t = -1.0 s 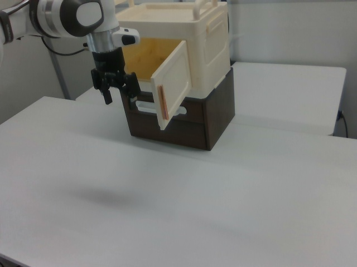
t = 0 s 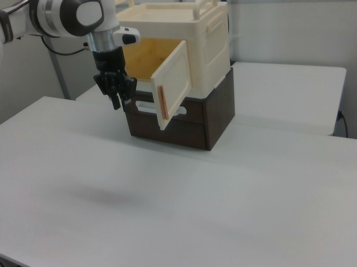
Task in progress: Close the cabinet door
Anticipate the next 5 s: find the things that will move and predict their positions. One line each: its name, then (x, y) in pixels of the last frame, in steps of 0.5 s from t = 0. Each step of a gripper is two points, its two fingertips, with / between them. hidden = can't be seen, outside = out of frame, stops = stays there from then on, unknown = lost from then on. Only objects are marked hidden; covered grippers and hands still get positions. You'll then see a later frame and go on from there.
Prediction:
cream cabinet door: (172, 83) (172, 83) (172, 83) (172, 83) (172, 83) (171, 82) (164, 73) (157, 65) stops
gripper: (128, 111)/(119, 109) (124, 103)/(124, 103) (129, 66)/(129, 66) (160, 35)/(160, 35) (188, 55)/(188, 55) (175, 70)/(175, 70) (142, 59)/(141, 59) (150, 59)/(149, 59) (148, 82)/(148, 82) (137, 103)/(137, 103) (128, 110)/(126, 110)

